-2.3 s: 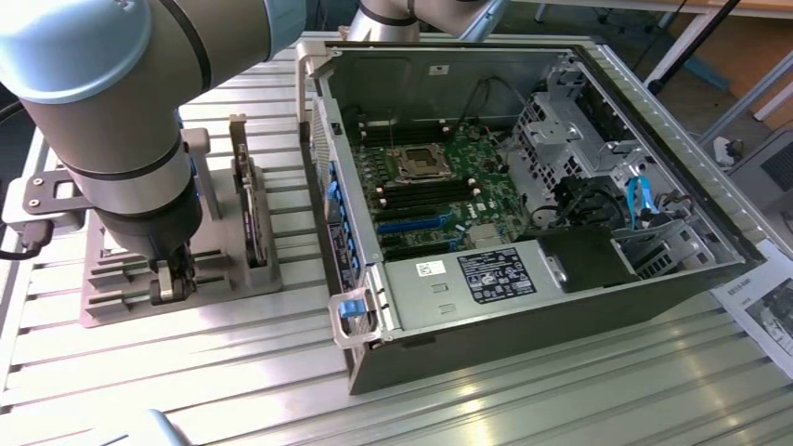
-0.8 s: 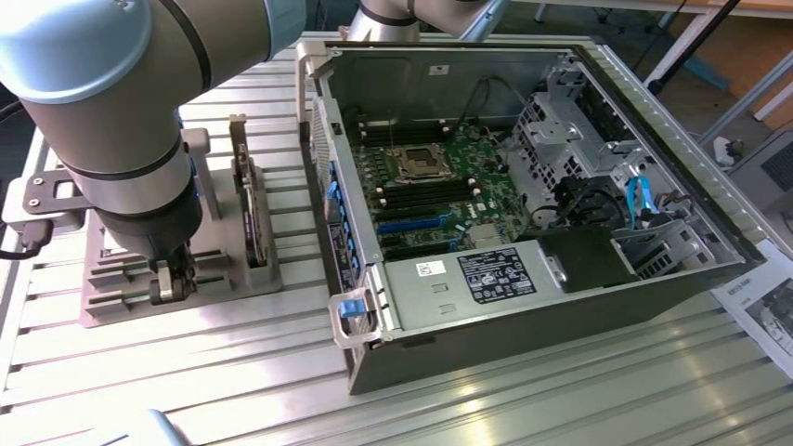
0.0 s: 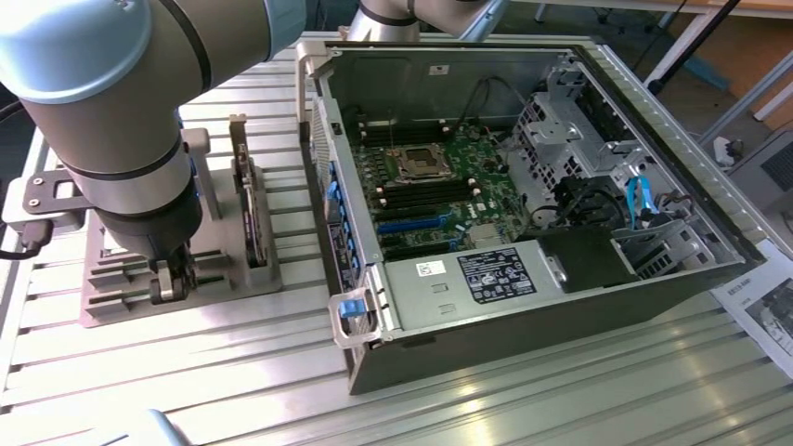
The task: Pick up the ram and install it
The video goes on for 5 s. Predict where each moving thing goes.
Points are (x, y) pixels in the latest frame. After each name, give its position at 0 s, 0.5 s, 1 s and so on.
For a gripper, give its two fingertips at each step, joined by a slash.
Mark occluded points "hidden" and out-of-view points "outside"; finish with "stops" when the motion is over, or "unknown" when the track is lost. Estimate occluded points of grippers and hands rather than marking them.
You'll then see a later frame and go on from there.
green RAM stick: (159, 291) (159, 291) (159, 291) (159, 291) (157, 288) (156, 286) (154, 284) (151, 279) (148, 276) (146, 273) (144, 269)
black robot gripper: (181, 287)/(180, 281) (181, 287)/(180, 281) (181, 287)/(180, 281) (181, 287)/(180, 281) (179, 284)/(178, 278) (178, 282)/(177, 276) (176, 280)/(175, 274) (174, 276)/(173, 269) (172, 272)/(171, 266) (170, 269)/(169, 263) (168, 266)/(167, 260)

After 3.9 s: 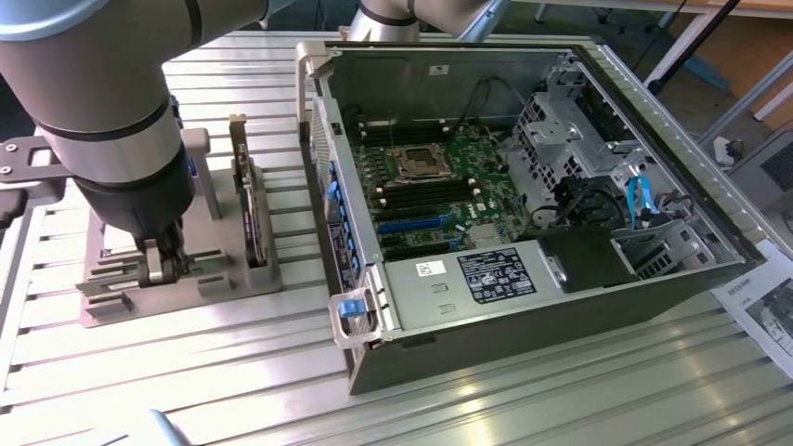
green RAM stick: (149, 276) (146, 273) (144, 270) (142, 267) (139, 263) (135, 259) (132, 254) (126, 247) (121, 240) (114, 231) (110, 224)
black robot gripper: (172, 273)/(171, 266) (170, 269)/(169, 263) (168, 266)/(167, 260) (166, 263)/(165, 257) (164, 259)/(163, 253) (162, 254)/(161, 248) (159, 249)/(158, 243) (155, 242)/(154, 235) (153, 235)/(152, 229) (149, 225)/(148, 219) (147, 218)/(145, 212)

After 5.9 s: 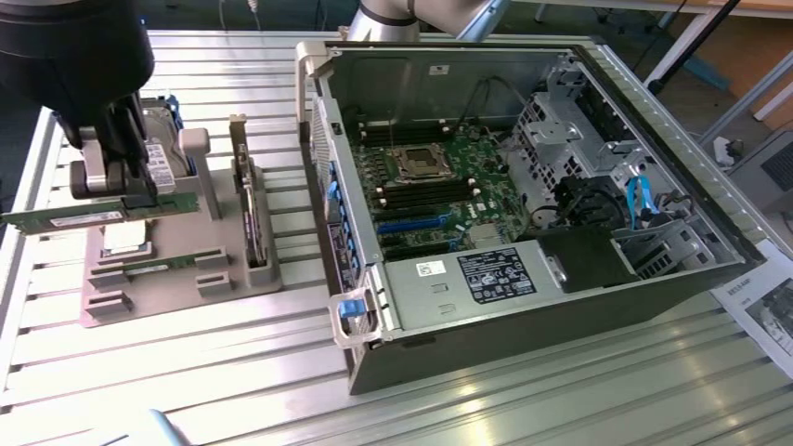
green RAM stick: (102, 213) (97, 205) (90, 197) (88, 193) (91, 192) (100, 191) (119, 190) (138, 188) (157, 186) (174, 185) (189, 184)
black robot gripper: (140, 207)/(139, 201) (137, 199)/(136, 193) (133, 190)/(132, 184) (131, 186)/(130, 180) (134, 184)/(133, 178) (142, 183)/(141, 177) (160, 182)/(159, 176) (179, 181)/(178, 175) (197, 179)/(196, 173) (214, 177)/(212, 171) (229, 176)/(227, 170)

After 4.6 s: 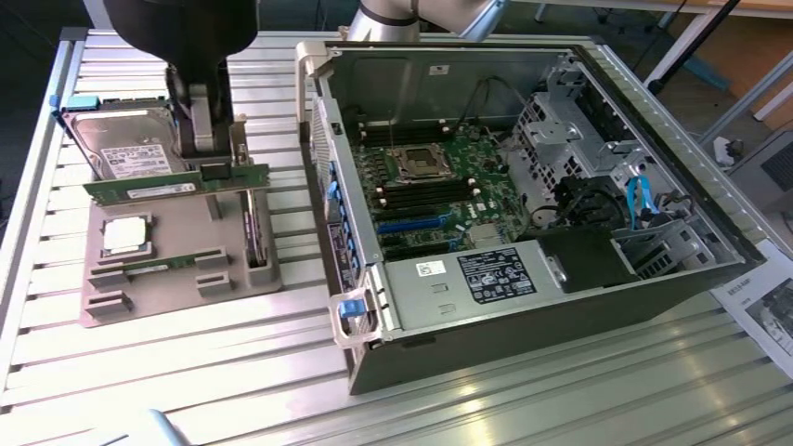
green RAM stick: (177, 185) (192, 184) (208, 183) (224, 181) (243, 180) (258, 179) (272, 177) (285, 176) (302, 175) (320, 173) (337, 172)
black robot gripper: (217, 177)/(216, 171) (232, 176)/(230, 170) (246, 175)/(245, 169) (262, 174)/(261, 168) (280, 172)/(279, 166) (295, 171)/(294, 165) (309, 171)/(307, 164) (321, 170)/(320, 164) (337, 168)/(336, 162) (354, 167)/(353, 161) (370, 166)/(369, 160)

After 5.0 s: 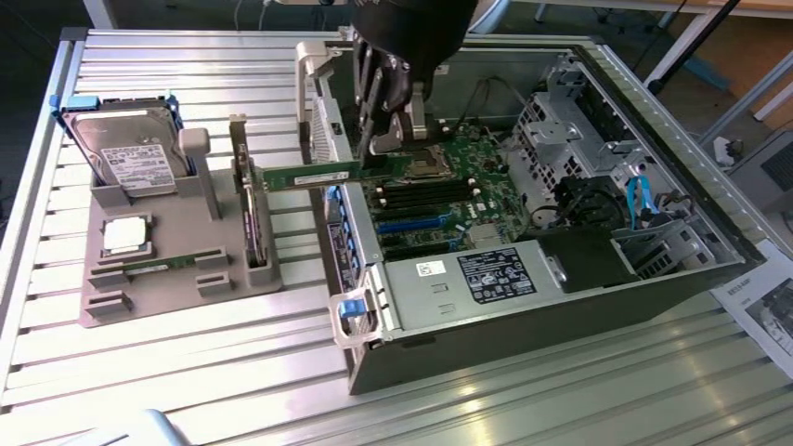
green RAM stick: (337, 172) (349, 172) (361, 171) (373, 170) (385, 168) (396, 167) (412, 167) (425, 166) (442, 167) (456, 166) (465, 166)
black robot gripper: (370, 166)/(369, 160) (382, 165)/(380, 159) (393, 165)/(391, 158) (405, 164)/(403, 158) (417, 163)/(415, 157) (429, 162)/(428, 156) (444, 162)/(443, 155) (457, 161)/(456, 155) (473, 162)/(471, 156) (487, 161)/(485, 155) (495, 161)/(493, 154)

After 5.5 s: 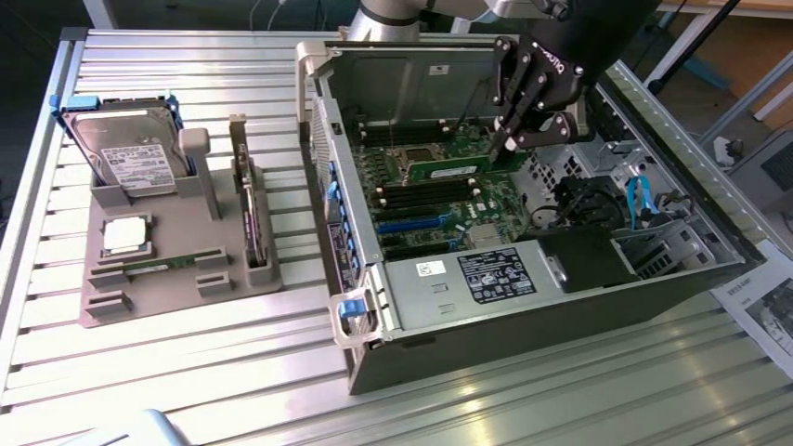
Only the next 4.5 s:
black robot gripper: (499, 160)/(498, 154) (499, 160)/(497, 154) (498, 160)/(497, 154) (497, 163)/(495, 157) (495, 164)/(494, 158) (493, 163)/(492, 156) (492, 161)/(490, 154) (490, 159)/(488, 153) (488, 156)/(486, 150) (485, 152)/(484, 146)

